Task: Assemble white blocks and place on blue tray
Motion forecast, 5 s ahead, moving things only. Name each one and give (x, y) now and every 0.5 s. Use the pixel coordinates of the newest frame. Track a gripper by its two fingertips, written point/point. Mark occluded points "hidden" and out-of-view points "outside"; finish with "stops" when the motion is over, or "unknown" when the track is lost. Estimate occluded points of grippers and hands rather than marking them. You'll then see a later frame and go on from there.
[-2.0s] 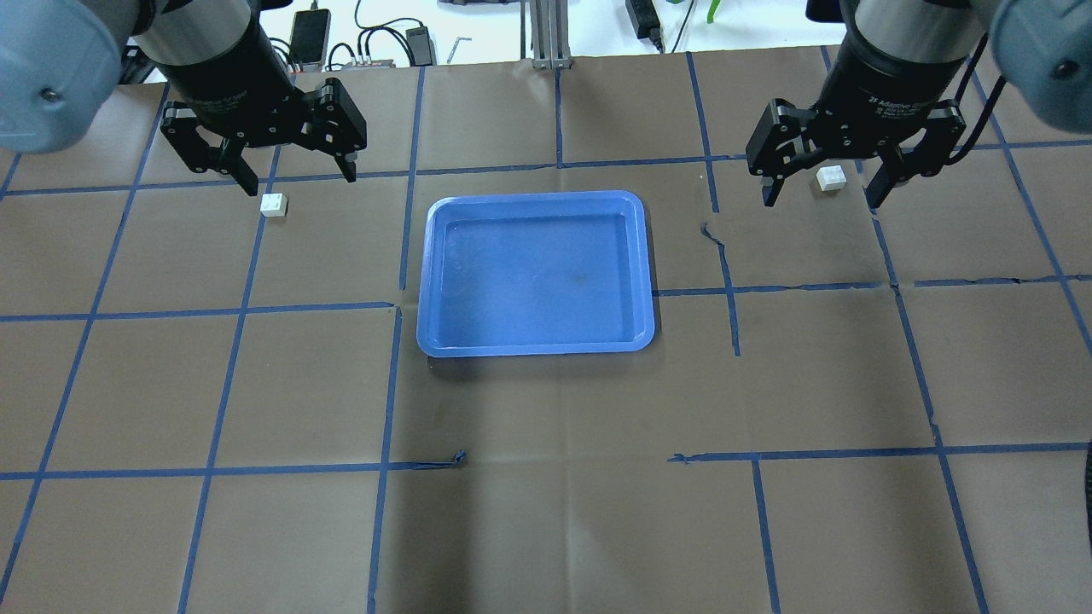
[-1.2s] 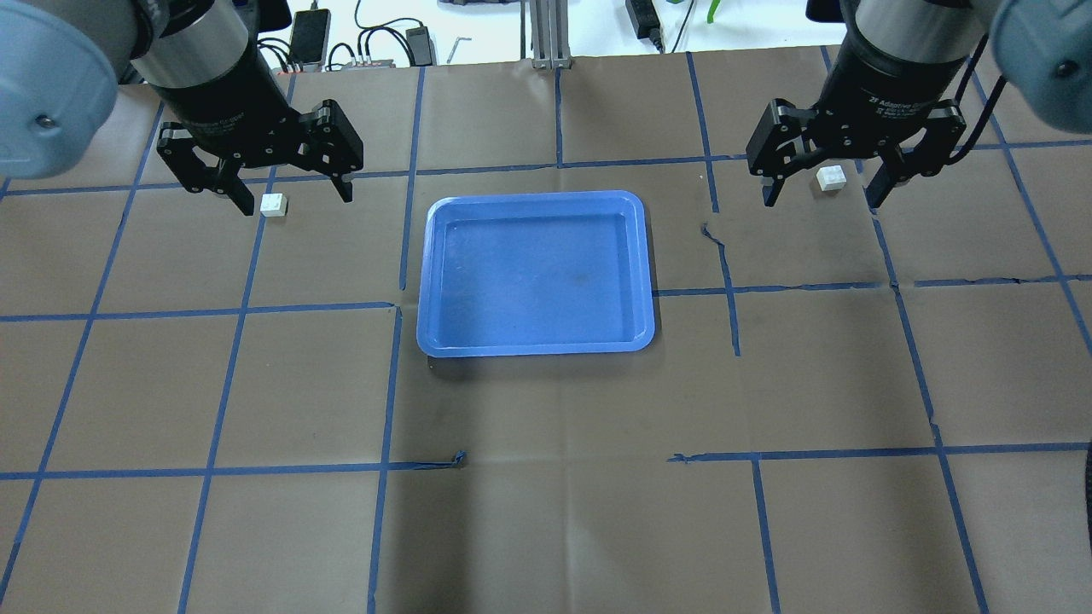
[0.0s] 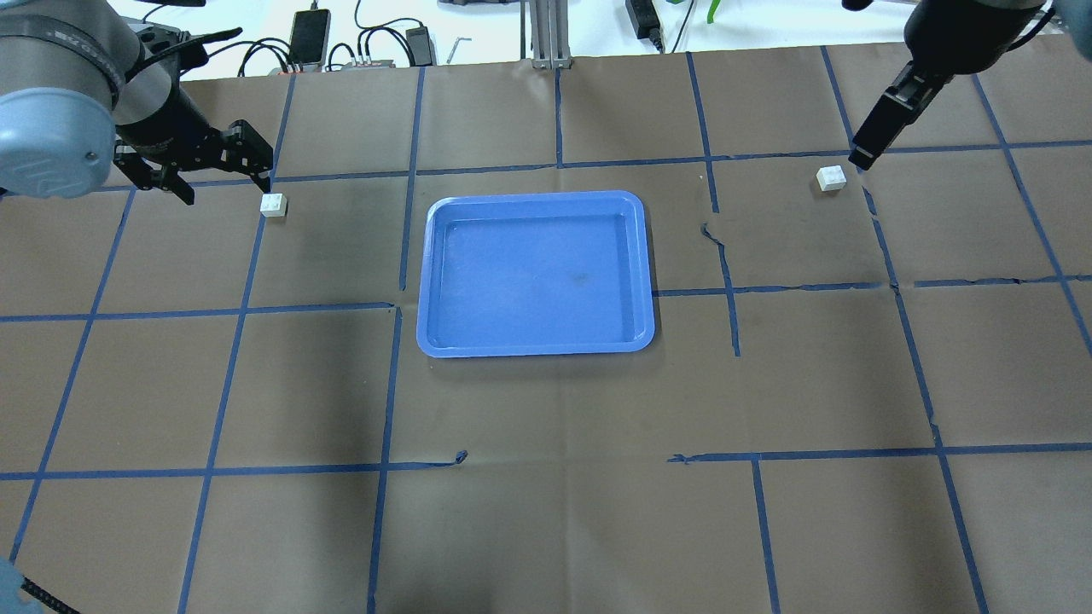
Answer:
white block: (273, 205) (273, 205) (273, 205) (273, 205) (279, 203) (301, 196) (405, 211) (495, 246) (519, 266) (530, 279) (532, 284)
white block: (831, 177) (831, 177) (831, 177) (831, 177) (831, 177) (831, 177) (831, 177) (831, 177) (831, 177) (831, 173) (840, 155)
robot's left gripper: (196, 199)/(265, 188) (217, 189)/(277, 187) (238, 183)/(290, 183) (256, 201)/(297, 202) (265, 205)/(285, 205) (302, 195)/(322, 199) (425, 205)/(440, 217) (490, 238)/(497, 256) (520, 256)/(522, 275) (524, 271)/(526, 290) (524, 251)/(529, 294)
robot's right gripper: (855, 164)/(904, 116) (928, 99)/(922, 39) (931, 93)/(904, 41) (915, 138)/(890, 90) (879, 183)/(858, 139) (861, 198)/(842, 155) (854, 198)/(836, 155) (847, 197)/(831, 158) (840, 187)/(832, 166) (843, 178)/(837, 161) (853, 156)/(847, 138)

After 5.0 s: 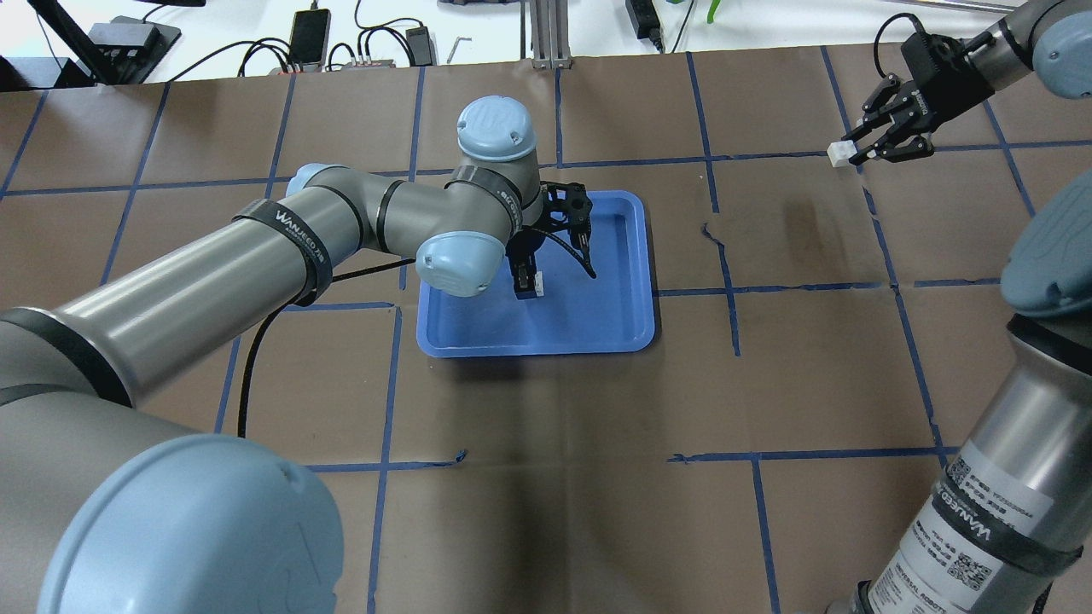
white block: (841, 153) (840, 152) (730, 181) (642, 210) (605, 239) (569, 269) (553, 277) stops
robot's left gripper: (524, 248)/(529, 292) (502, 209)/(510, 262) (443, 189)/(467, 243) (331, 186)/(391, 222) (285, 197)/(368, 198) (263, 186)/(350, 176) (231, 185)/(319, 170) (230, 181)/(317, 164) (252, 183)/(337, 164) (259, 200)/(345, 183) (256, 201)/(343, 183)
robot's right gripper: (853, 155)/(847, 137) (838, 170)/(833, 151) (748, 194)/(747, 174) (634, 222)/(637, 202) (580, 275)/(582, 255) (563, 292)/(564, 272) stops

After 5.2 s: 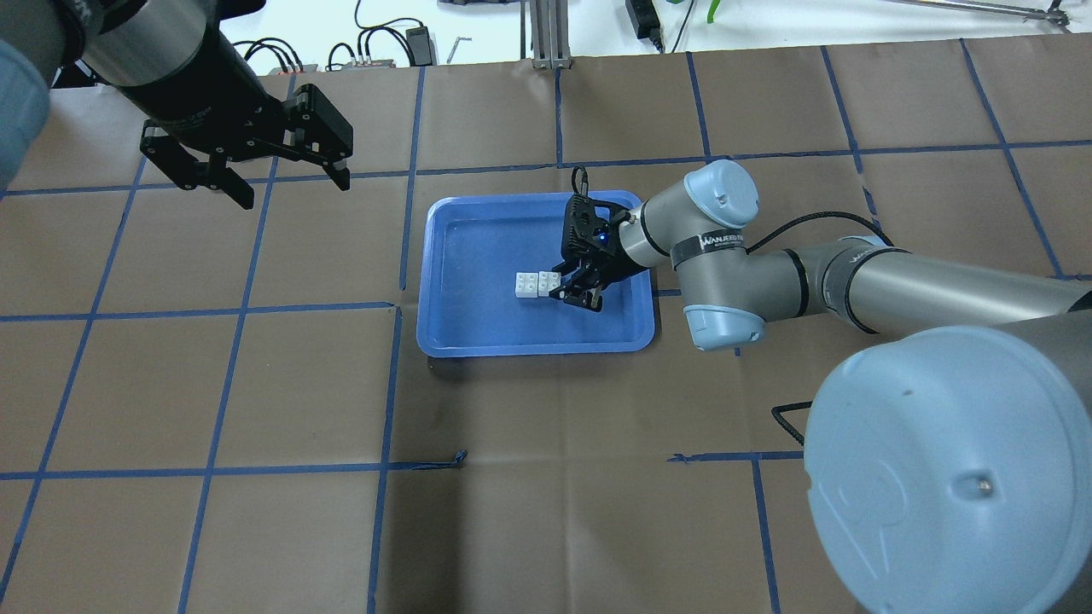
robot's right gripper: (554, 295)/(557, 275) (554, 295)/(557, 275) (554, 295)/(557, 275) (554, 296)/(556, 276) (554, 296)/(556, 276) (554, 298)/(556, 275) (549, 300)/(552, 272) (552, 299)/(559, 249) (569, 264)/(582, 214) (633, 236)/(666, 196) (701, 224)/(764, 199)

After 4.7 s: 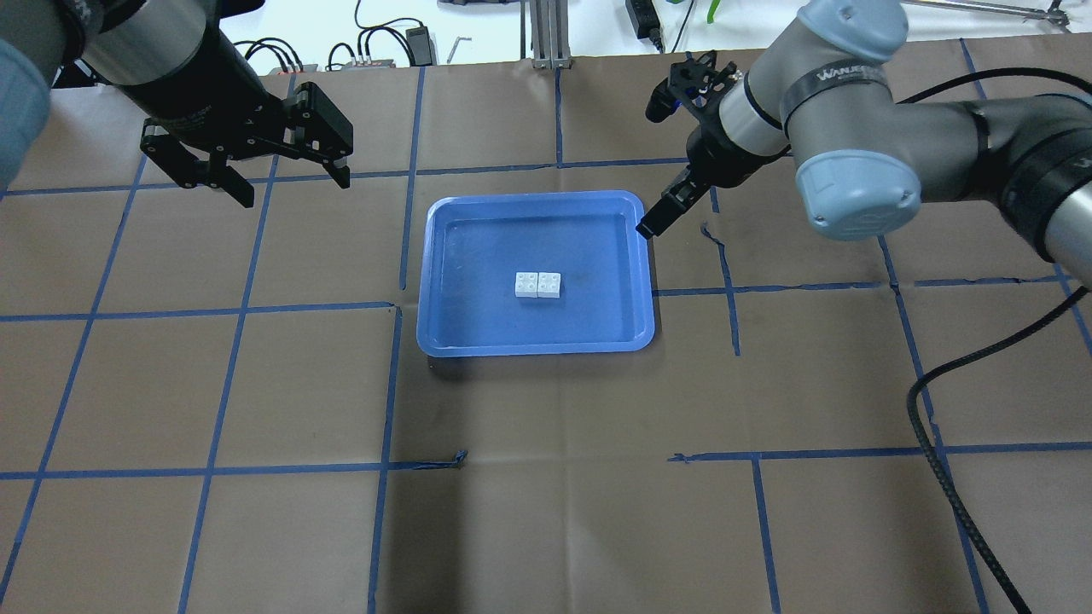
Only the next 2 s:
robot's right gripper: (664, 228)/(709, 194) (722, 218)/(795, 201) (750, 207)/(839, 203) (753, 204)/(844, 202) (759, 204)/(850, 201)

